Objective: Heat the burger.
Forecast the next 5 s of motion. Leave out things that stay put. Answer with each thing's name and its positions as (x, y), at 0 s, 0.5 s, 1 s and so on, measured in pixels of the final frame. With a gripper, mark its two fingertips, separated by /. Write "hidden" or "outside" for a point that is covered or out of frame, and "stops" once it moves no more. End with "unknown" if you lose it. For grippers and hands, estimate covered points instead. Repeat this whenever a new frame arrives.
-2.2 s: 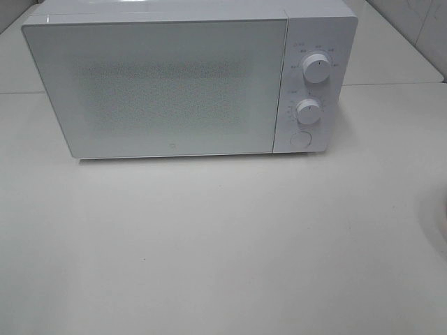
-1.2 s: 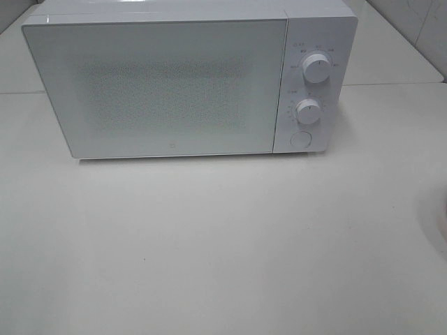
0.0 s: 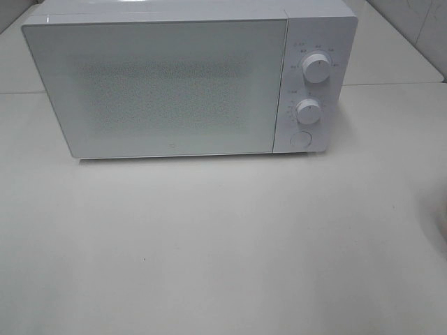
black robot gripper: outside outside (404, 85)/(409, 105) (362, 103)/(362, 127) (326, 117)/(323, 145) (325, 117)/(325, 143) (327, 122)/(330, 144) (336, 141)/(340, 153) (342, 144)/(345, 156) (332, 145)/(335, 155) (303, 143)/(306, 151)

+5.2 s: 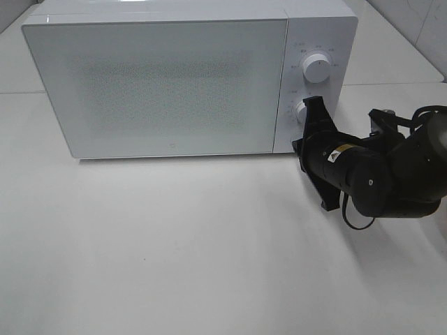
white microwave door: (164, 91) (164, 91) (164, 91) (161, 103) (135, 131) (114, 150) (106, 156) stops
black robot gripper: (294, 142)/(297, 150) (296, 140)/(299, 148) (297, 137)/(300, 144) (294, 137)/(296, 145) (293, 137)/(295, 145) (293, 136)/(296, 144) (292, 139)/(295, 147) (293, 135)/(297, 153) (311, 118)/(318, 155) (346, 127)/(368, 158) outside

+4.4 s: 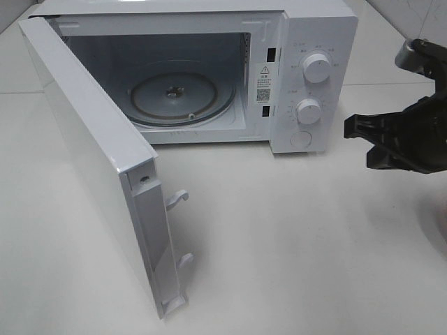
black robot gripper: (346, 127)/(368, 158) outside outside outside outside (433, 234)/(446, 225) (428, 242)/(445, 230) (442, 240)/(446, 226) outside outside outside

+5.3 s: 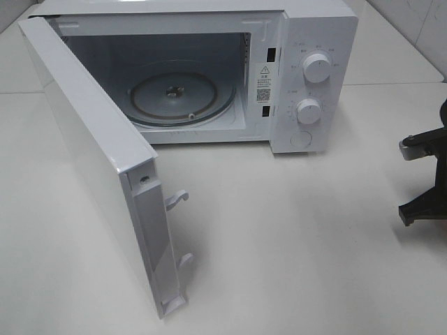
pink plate: hidden hidden hidden hidden hidden (446, 194) (445, 196) (442, 191) (438, 185) (407, 182) (370, 180)
burger: hidden hidden hidden hidden hidden hidden hidden hidden (446, 159) (416, 153) (377, 146)
black robot gripper: outside outside outside outside (446, 218)/(446, 236) (446, 224)/(446, 241) (444, 223)/(446, 241) (443, 219)/(444, 236) (440, 214)/(442, 231) (420, 210)/(421, 227) (395, 206)/(397, 223)

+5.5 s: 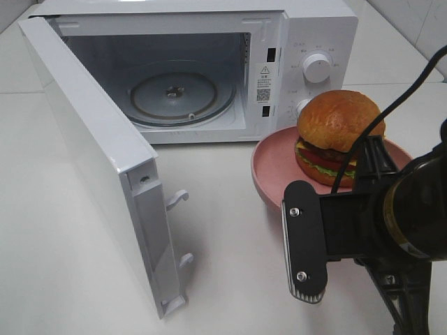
pink plate: (333, 177) (297, 181) (268, 185) (257, 185) (252, 185) (247, 177) (238, 165) (217, 150) (195, 140) (180, 133) (175, 124)
burger: (339, 138) (294, 137) (258, 138) (247, 140) (243, 141) (242, 133) (234, 122) (214, 108) (193, 100) (177, 96) (174, 87)
black robot gripper: (370, 202)/(372, 219) (339, 205)/(342, 222) (316, 207)/(319, 224) (310, 207)/(313, 223) (309, 205)/(312, 221) (309, 193)/(311, 209) (299, 180)/(302, 196) (274, 162)/(277, 178) (246, 148)/(249, 163) (225, 138)/(228, 152) (216, 128)/(218, 141)

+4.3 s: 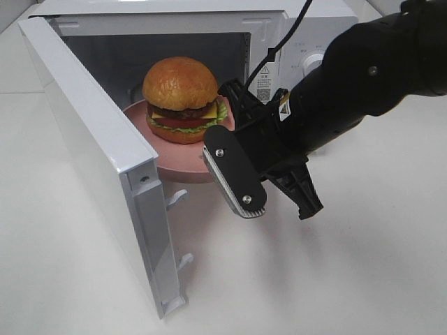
pink plate: (185, 137) (173, 127) (179, 119) (168, 112) (161, 104) (165, 98) (164, 94) (162, 93) (161, 96) stops
burger: (182, 100) (170, 89) (180, 84) (168, 78) (161, 72) (168, 66) (168, 63) (165, 64) stops
black robot gripper: (232, 142)/(235, 156) (215, 131)/(218, 144) (217, 122)/(219, 135) (203, 114)/(205, 126) (193, 105)/(196, 117) (190, 97)/(193, 108) (186, 93)/(189, 104) (184, 91)/(187, 102) (185, 86)/(190, 112) (195, 83)/(200, 119) (207, 81)/(211, 125)

